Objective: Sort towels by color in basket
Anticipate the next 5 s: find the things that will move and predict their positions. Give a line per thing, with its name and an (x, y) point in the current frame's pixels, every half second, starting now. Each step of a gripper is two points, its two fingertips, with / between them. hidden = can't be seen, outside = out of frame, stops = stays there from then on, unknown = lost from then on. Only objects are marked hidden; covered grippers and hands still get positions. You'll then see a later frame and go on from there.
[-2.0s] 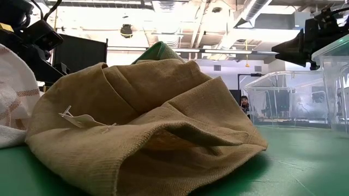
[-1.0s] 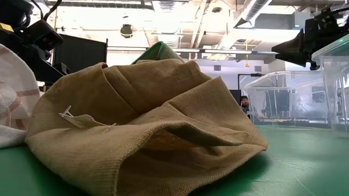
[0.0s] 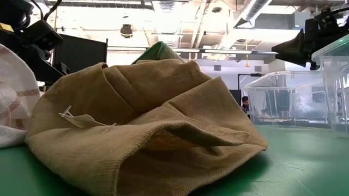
white plaid towel: (14, 98) (14, 98) (14, 98) (14, 98) (18, 83) (22, 69) (26, 54) (28, 64) (30, 73) (32, 83) (48, 62)
tan woven towel: (143, 126) (143, 126) (143, 126) (143, 126) (145, 124) (148, 122) (150, 120) (153, 123) (155, 126) (158, 128) (160, 126)
green towel: (159, 63) (159, 63) (159, 63) (159, 63) (160, 62) (161, 62) (162, 62) (163, 63) (163, 64) (164, 65) (169, 66)
robot's left gripper: (76, 94)/(64, 90) (76, 94)/(65, 89) (66, 63)/(41, 42) (10, 65)/outside outside (6, 144)/outside (37, 81)/(31, 80) (54, 49)/(47, 46) (72, 67)/(39, 58) (69, 100)/(14, 95) (66, 105)/(63, 105)

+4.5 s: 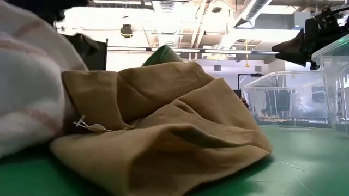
white plaid towel: (32, 83) (48, 62) (65, 42) (94, 35) (120, 28) (133, 29) (131, 43) (130, 55) (129, 65) (124, 72) (131, 97)
tan woven towel: (158, 128) (160, 126) (162, 123) (162, 122) (162, 122) (162, 123) (162, 125) (162, 128) (164, 131) (165, 134) (169, 141)
green towel: (164, 65) (169, 66) (174, 67) (172, 68) (170, 69) (170, 69) hidden hidden hidden hidden hidden
robot's left gripper: (69, 100)/(14, 95) (66, 105)/(63, 105) outside outside outside outside outside (133, 35)/(132, 35) (158, 38)/(157, 38) (154, 44)/(130, 34) (153, 93)/(106, 91)

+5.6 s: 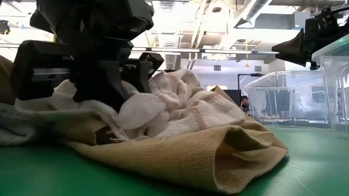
white plaid towel: (145, 106) (132, 70) (120, 34) (147, 28) (191, 19) (230, 17) (260, 11) (283, 22) (323, 46) (319, 64) (317, 78)
tan woven towel: (171, 142) (176, 136) (180, 131) stops
robot's left gripper: (151, 125)/(141, 130) (156, 28)/(154, 27) outside outside outside outside outside outside outside outside outside

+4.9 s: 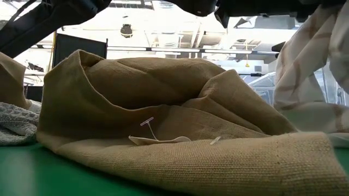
white plaid towel: (316, 79) (320, 75) (322, 73) (324, 74) (325, 76) (324, 72) (326, 44) (329, 35) (335, 51) (338, 70) (337, 68)
robot's left gripper: outside outside (283, 57)/(280, 45) (295, 90)/(303, 83) (301, 83)/(316, 80) (316, 45)/(316, 44) outside outside outside outside outside

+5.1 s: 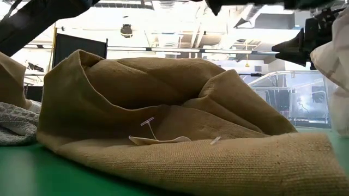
white plaid towel: (337, 68) (337, 72) (337, 72) (337, 75) (332, 75) (324, 76) (310, 74) (302, 75) (305, 71) stops
clear plastic bin: (336, 86) (336, 86) (336, 86) (336, 86) (333, 85) (329, 85) (318, 80) (312, 78) (313, 74) stops
robot's left gripper: outside outside outside outside outside outside (322, 15)/(319, 18) (302, 29)/(290, 38) (313, 7)/(299, 19) (300, 7)/(294, 12) (299, 7)/(299, 7)

